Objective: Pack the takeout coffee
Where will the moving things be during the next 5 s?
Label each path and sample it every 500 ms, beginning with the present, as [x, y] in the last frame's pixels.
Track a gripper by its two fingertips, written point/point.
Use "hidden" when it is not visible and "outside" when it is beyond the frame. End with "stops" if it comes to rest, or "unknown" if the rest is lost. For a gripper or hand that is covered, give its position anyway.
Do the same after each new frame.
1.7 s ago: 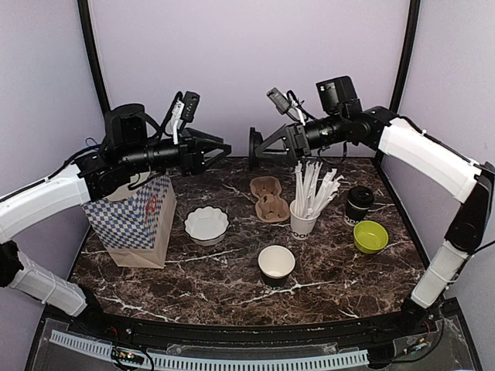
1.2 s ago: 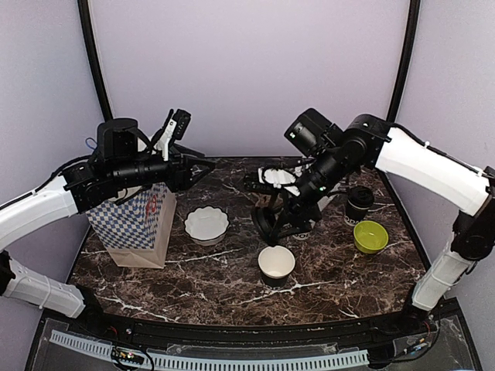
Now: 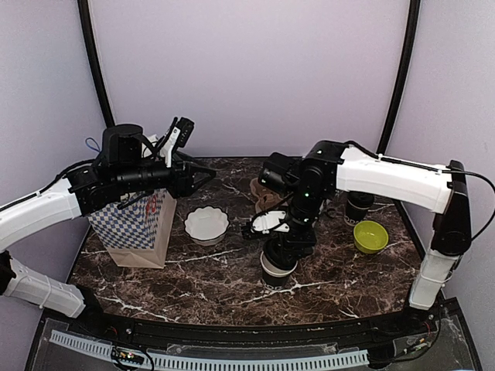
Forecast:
robot's left gripper: [205, 165]/[215, 174] [205, 167]/[215, 176] [207, 169]/[217, 178] [207, 169]/[217, 178] [205, 170]/[217, 180] [209, 174]/[222, 183] [237, 218]/[248, 225] [248, 237]/[259, 241] [254, 247]/[266, 251] [261, 246]/[269, 248] [262, 248]/[267, 249]
robot's right gripper: [286, 263]/[282, 241] [285, 268]/[280, 245] [287, 265]/[282, 241] [287, 267]/[282, 244] [285, 268]/[280, 241] [284, 261]/[278, 225] [322, 240]/[320, 206] [326, 248]/[329, 229] [310, 242]/[312, 237] [301, 251]/[304, 249] [297, 260]/[300, 258]

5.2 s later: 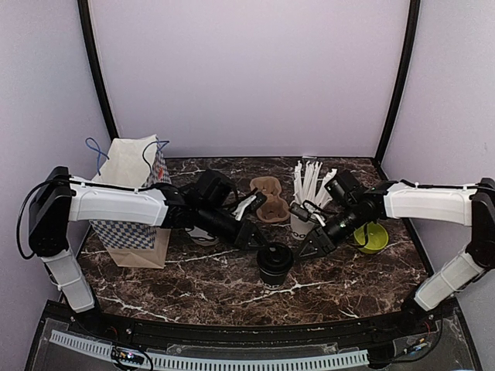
robot's left gripper: [261, 250]/[266, 251] [262, 252]/[266, 253] [259, 253]/[267, 255] [245, 253]/[257, 255] [238, 267]/[250, 268] [242, 256]/[249, 255] [245, 259]/[251, 257] [246, 264]/[250, 262] [242, 257]/[251, 256] [239, 257]/[256, 263] [245, 257]/[263, 265]
robot's right gripper: [296, 258]/[298, 256] [292, 259]/[295, 257] [291, 259]/[293, 257] [287, 260]/[290, 258] [286, 262]/[290, 259] [286, 261]/[289, 258] [285, 262]/[289, 259] [285, 263]/[288, 261] [288, 258]/[292, 252] [285, 246]/[289, 238] [271, 249]/[276, 240]

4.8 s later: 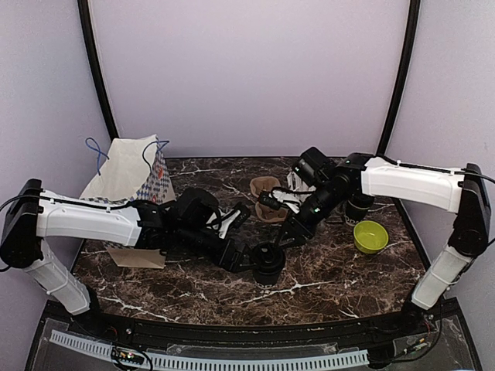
black cup lid: [267, 257] [267, 257] [267, 257] [269, 258] [267, 256] [267, 256] [265, 256] [264, 254] [265, 256] [267, 257] [280, 261]
black paper coffee cup: [267, 266] [267, 266] [267, 266] [268, 267] [267, 264] [267, 264] [266, 264] [265, 263] [265, 264] [267, 266] [279, 270]
robot's left gripper: [241, 257]/[259, 266] [247, 259]/[264, 268] [248, 263]/[263, 272] [249, 264]/[265, 273] [243, 252]/[263, 264] [227, 209]/[254, 226] [188, 189]/[219, 195] [181, 194]/[211, 198] [182, 196]/[212, 201] stops
robot's right gripper: [276, 248]/[280, 238] [270, 252]/[275, 244] [269, 254]/[273, 247] [268, 254]/[273, 247] [270, 256]/[277, 244] [269, 251]/[271, 234] [267, 269]/[264, 240] [263, 266]/[261, 239] [264, 270]/[260, 236] [266, 272]/[263, 244] [271, 273]/[267, 251]

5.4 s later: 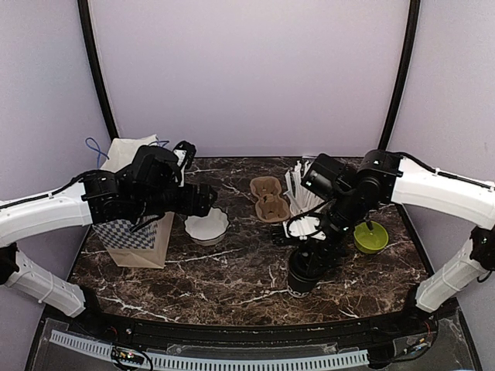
black cup lid: [306, 264] [355, 250] [373, 250] [378, 253] stops
black paper coffee cup: [303, 274] [352, 260] [370, 260] [374, 262] stops
robot's left gripper: [186, 189]/[216, 195] [191, 184]/[221, 192] [187, 176]/[218, 186] [190, 164]/[221, 176] [182, 139]/[207, 151] [91, 121]/[121, 122] [83, 177]/[109, 177] [104, 172]/[105, 172] stops
robot's right gripper: [309, 273]/[303, 250] [354, 257]/[355, 237] [372, 256]/[377, 237] [372, 255]/[378, 230] [358, 213]/[363, 188] [335, 195]/[335, 169] [319, 194]/[321, 168] [310, 190]/[314, 167] [276, 208]/[276, 181] [241, 226]/[242, 222] [262, 210]/[262, 210]

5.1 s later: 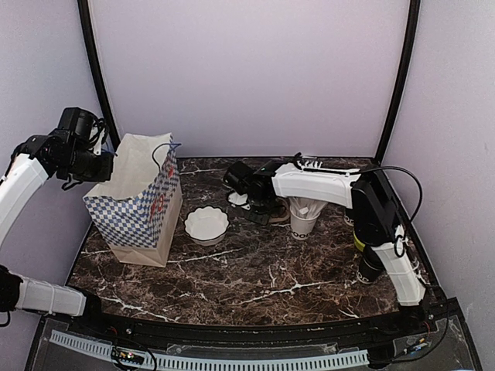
brown cardboard cup carrier: [269, 199] [268, 205] [261, 209] [255, 211] [253, 211] [254, 209] [263, 203] [267, 204] [270, 204] [271, 206] [268, 222]
robot's right gripper: [263, 212]/[263, 212] [259, 234]/[259, 234] [256, 227]/[258, 220] [254, 209]/[258, 198] [261, 210]/[267, 195] [265, 206]/[271, 190] [264, 205]/[269, 193] [268, 201]/[268, 201] [272, 211]/[272, 211] [267, 221]/[267, 221] [259, 242]/[259, 242]

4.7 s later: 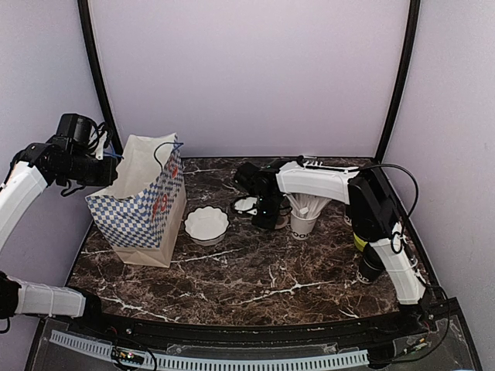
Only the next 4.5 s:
blue checkered paper bag: [140, 202] [141, 201] [143, 201] [144, 201] [143, 200] [143, 200] [142, 200] [142, 200] [143, 199] [142, 148]
brown cardboard cup carrier: [271, 207] [267, 236] [266, 265] [274, 274] [288, 280] [288, 280] [288, 280] [288, 279] [288, 277] [274, 242]
white cup of wrapped straws: [307, 202] [301, 200] [292, 196] stops
robot's left gripper: [116, 176]/[117, 176] [116, 176]/[117, 176] [114, 174]/[115, 174] [114, 170]/[114, 170] [113, 170]/[114, 171] [112, 170]/[113, 170] [112, 170]/[113, 170] [113, 172]/[113, 172] [113, 170]/[113, 170] [108, 124]/[108, 124]
robot's right gripper: [267, 224]/[267, 224] [258, 259]/[258, 259] [294, 288]/[294, 287] [304, 276]/[304, 274] [304, 266]/[302, 246] [296, 278]/[290, 263] [295, 281]/[288, 268] [293, 280]/[288, 271] [291, 277]/[288, 272] [278, 243]/[276, 237]

